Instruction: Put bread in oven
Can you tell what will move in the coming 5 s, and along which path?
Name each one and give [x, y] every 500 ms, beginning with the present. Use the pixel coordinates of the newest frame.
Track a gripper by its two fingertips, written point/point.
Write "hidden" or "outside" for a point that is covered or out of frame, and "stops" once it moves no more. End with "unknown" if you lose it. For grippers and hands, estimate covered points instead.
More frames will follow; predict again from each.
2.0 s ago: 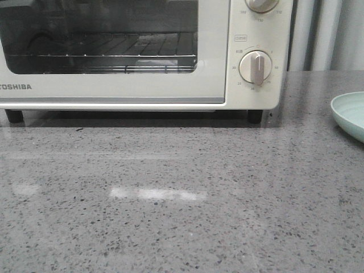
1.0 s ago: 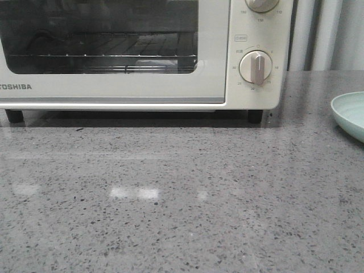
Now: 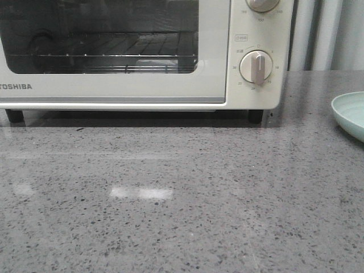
oven door with glass window: [114, 50] [114, 50] [114, 50] [114, 50] [114, 51] [115, 87] [116, 123] [117, 145] stops

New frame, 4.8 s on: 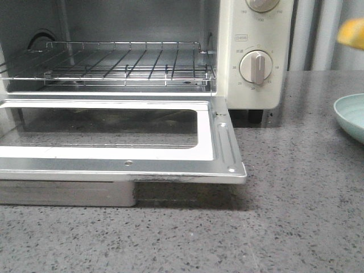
golden croissant: [359, 34] hidden [169, 10] [121, 26] [135, 26] [113, 16] [123, 37] [128, 44] stops
black gripper: outside outside outside [133, 10]/[147, 6] [146, 12]/[157, 8] [125, 2]/[136, 1] [125, 32]/[137, 24] [117, 45]/[133, 30] outside outside outside

